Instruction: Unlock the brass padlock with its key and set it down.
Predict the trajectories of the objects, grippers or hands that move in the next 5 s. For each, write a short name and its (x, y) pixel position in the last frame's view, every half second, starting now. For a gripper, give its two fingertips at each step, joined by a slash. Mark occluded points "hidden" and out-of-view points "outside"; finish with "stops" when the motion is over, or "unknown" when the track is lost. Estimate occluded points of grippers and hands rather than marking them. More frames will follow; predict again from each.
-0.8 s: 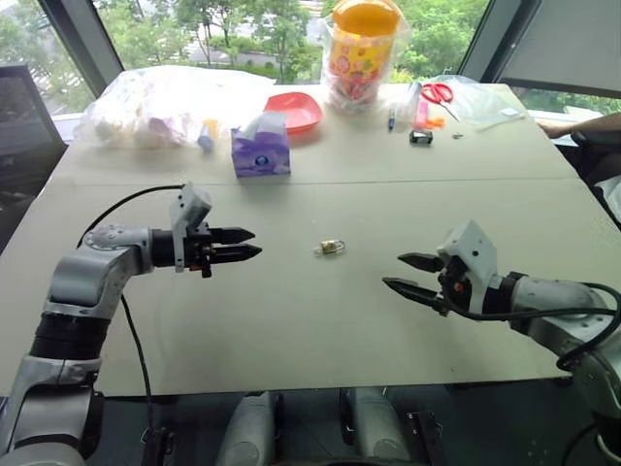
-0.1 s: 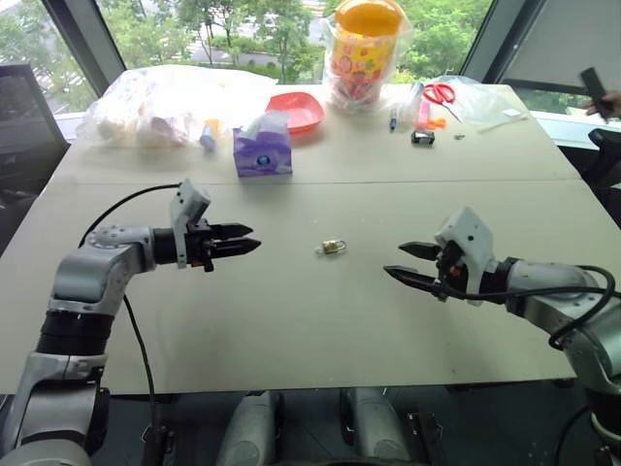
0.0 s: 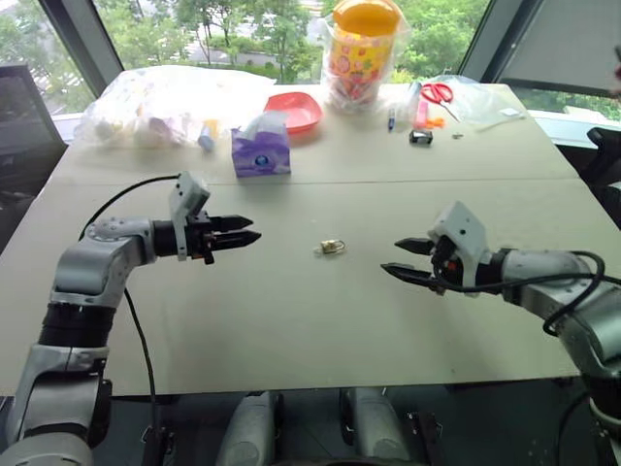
brass padlock: (333, 247) (333, 247) (329, 247) (332, 223) (332, 194) (331, 185) (332, 185) (333, 185) (333, 196) stops
small silver key: (319, 250) (319, 250) (315, 250) (317, 225) (316, 194) (314, 185) (315, 185) (316, 185) (316, 196) stops
left gripper: (261, 235)/(253, 222) (258, 260)/(255, 243) (261, 262)/(256, 245) (269, 242)/(263, 228) (293, 201)/(289, 193) (310, 184)/(307, 179) (314, 185)/(312, 181) (319, 187)/(317, 183) (319, 199)/(318, 195) (318, 204)/(316, 194) (323, 201)/(320, 190)
right gripper: (380, 265)/(394, 243) (336, 261)/(339, 240) (326, 260)/(327, 236) (323, 231)/(324, 216) (321, 198)/(323, 188) (320, 190)/(323, 179) (321, 190)/(324, 179) (323, 191)/(325, 179) (324, 202)/(326, 189) (323, 206)/(325, 191) (327, 208)/(332, 185)

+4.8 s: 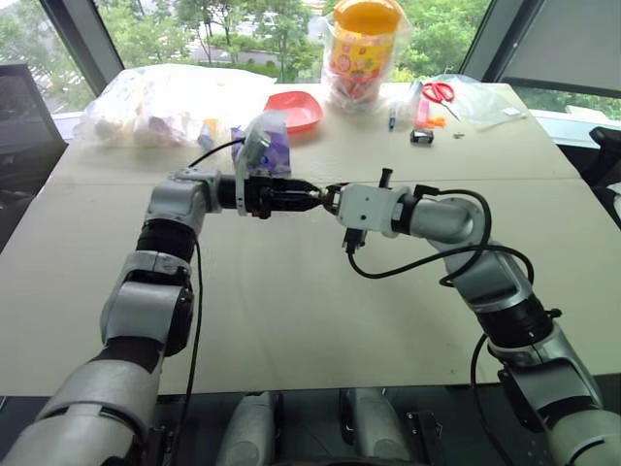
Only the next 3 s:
brass padlock: (332, 197) (328, 197) (326, 197) (331, 198) (335, 202) (338, 210) (347, 220)
left gripper: (322, 201)/(319, 190) (324, 200)/(320, 190) (327, 199)/(322, 191) (332, 201)/(326, 192) (336, 204)/(331, 194) (340, 208)/(335, 199) (349, 218)/(345, 210)
right gripper: (323, 204)/(325, 188) (333, 214)/(342, 180) (341, 216)/(353, 179) (339, 200)/(341, 196) (338, 205)/(340, 201) (351, 218)/(354, 214) (384, 243)/(387, 239)

